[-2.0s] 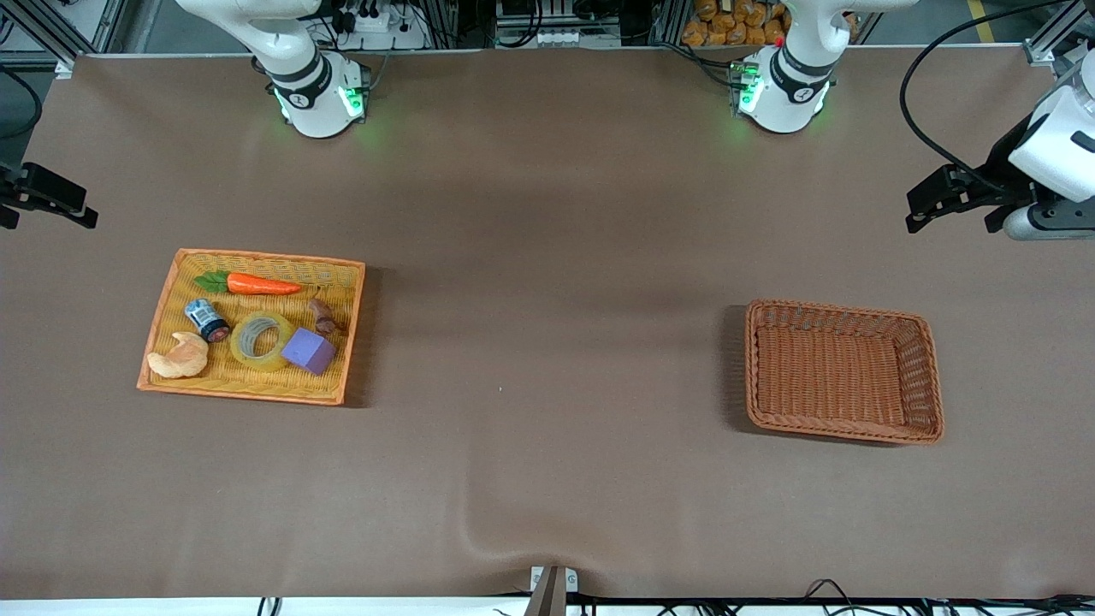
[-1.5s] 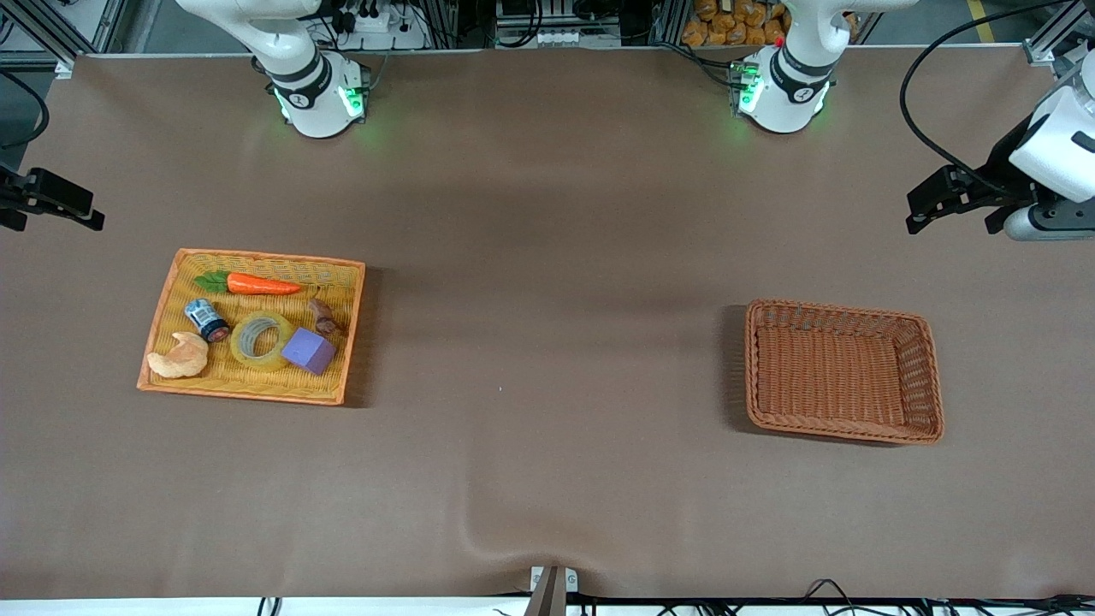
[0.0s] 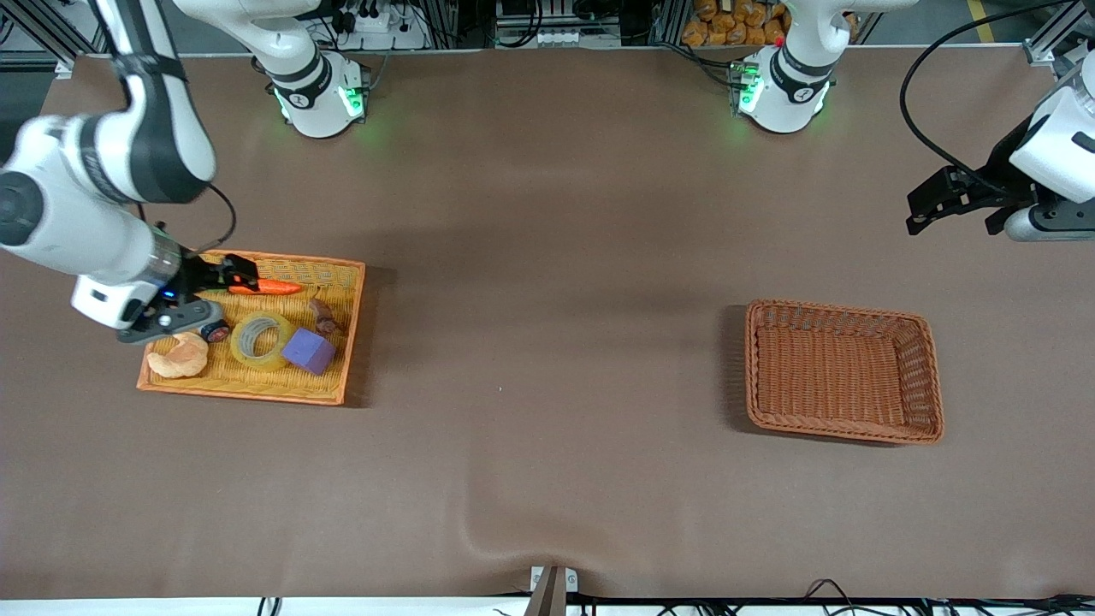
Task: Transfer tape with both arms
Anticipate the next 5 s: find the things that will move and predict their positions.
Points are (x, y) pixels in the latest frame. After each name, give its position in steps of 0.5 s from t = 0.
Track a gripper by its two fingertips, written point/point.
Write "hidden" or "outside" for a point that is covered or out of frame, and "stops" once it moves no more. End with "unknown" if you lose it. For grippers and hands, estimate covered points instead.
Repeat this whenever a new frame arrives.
yellow tape roll: (262, 341) (262, 341) (262, 341) (261, 341) (253, 340) (274, 332) (471, 299) (556, 295) (565, 301) stops
robot's left gripper: (912, 229)/(984, 228) (912, 229)/(984, 228) (912, 229)/(984, 228) (917, 232)/(990, 230) (920, 236)/(992, 234) (919, 238)/(991, 236) (920, 238)/(992, 236) (920, 238)/(992, 237) (920, 238)/(992, 237) (917, 243)/(989, 241) (902, 313)/(959, 307)
robot's right gripper: (201, 304)/(253, 286) (233, 318)/(276, 294) (253, 333)/(292, 308) (265, 333)/(289, 317) (258, 325)/(268, 318) (271, 314)/(283, 306) (494, 279)/(506, 274) (578, 286)/(589, 284) (584, 299)/(595, 297) (572, 306)/(606, 302) (449, 325)/(505, 321)

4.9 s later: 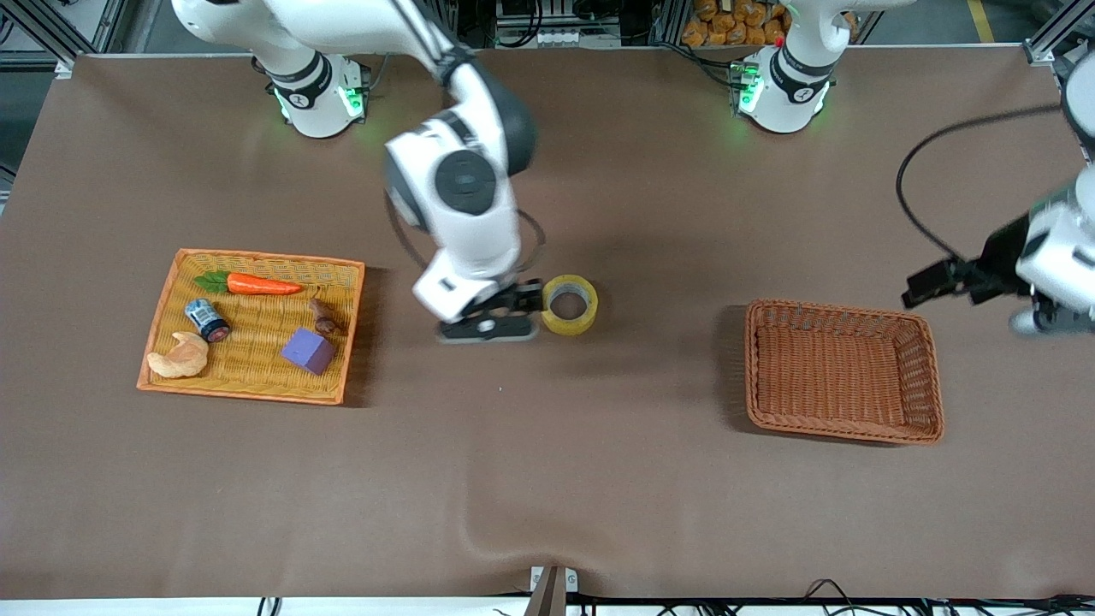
yellow tape roll: (568, 305) (568, 305) (568, 305) (568, 305) (568, 305) (568, 305) (574, 308) (597, 319) (686, 341) (785, 362) (820, 372)
robot's left gripper: (908, 302)/(969, 297) (818, 325)/(871, 324) (629, 291)/(682, 288) (569, 302)/(615, 293) (565, 303)/(610, 295) (570, 302)/(612, 294) (586, 302)/(599, 300) (592, 313)/(603, 310) (714, 335)/(725, 328) (797, 343)/(805, 333) (834, 354)/(840, 343)
robot's right gripper: (468, 320)/(523, 317) (307, 317)/(366, 318) (154, 324)/(216, 324) (106, 311)/(169, 308) (110, 308)/(174, 304) (75, 299)/(141, 296) (58, 276)/(124, 273) (40, 256)/(111, 255) (47, 259)/(114, 259) (47, 253)/(114, 253) (51, 247)/(118, 247)

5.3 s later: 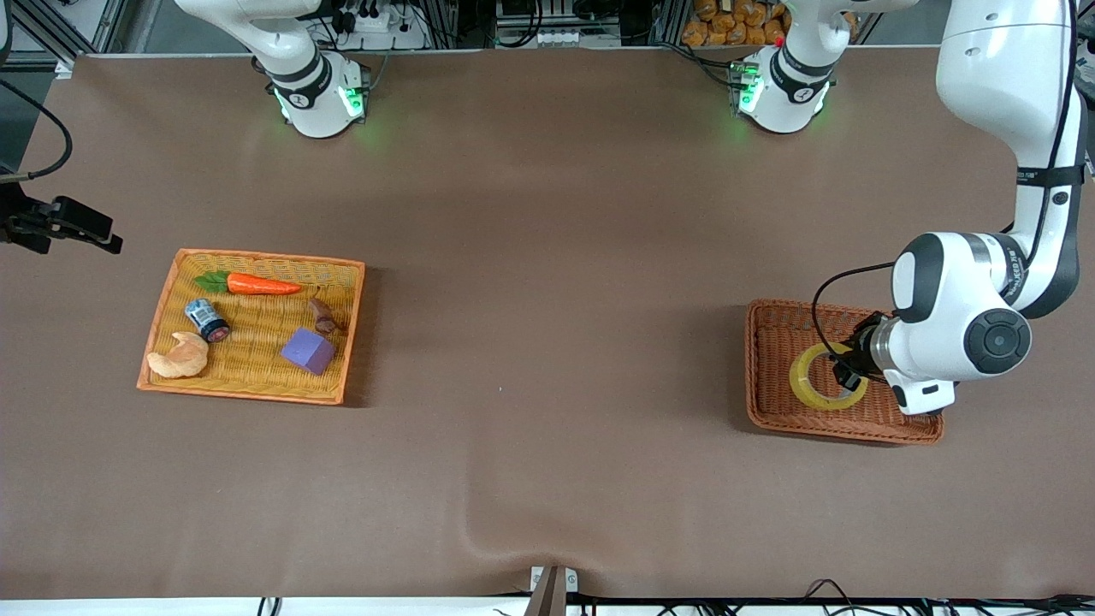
robot's left gripper: (835, 358)/(841, 348) (852, 358)/(857, 347) (852, 371)/(867, 330) (846, 373)/(863, 328) (834, 371)/(849, 329) (840, 348)/(873, 320) (849, 317)/(902, 304) (870, 270)/(933, 264) (876, 237)/(946, 242) (899, 204)/(972, 208) (903, 197)/(975, 201)

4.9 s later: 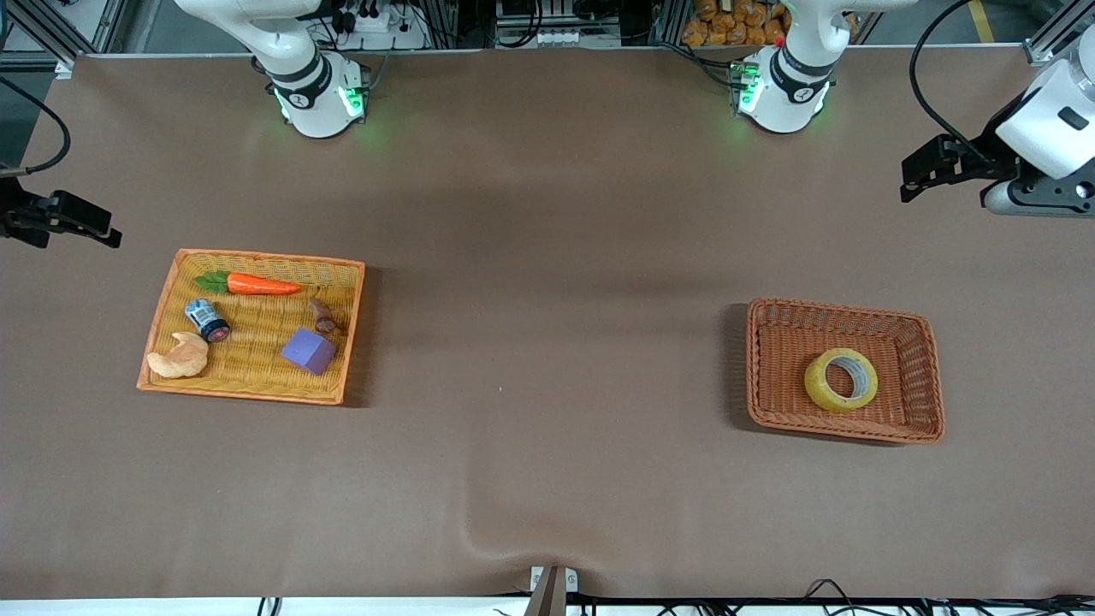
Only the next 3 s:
robot's left gripper: (906, 196)/(979, 200) (908, 196)/(981, 200) (907, 203)/(979, 207) (916, 213)/(991, 216) stops

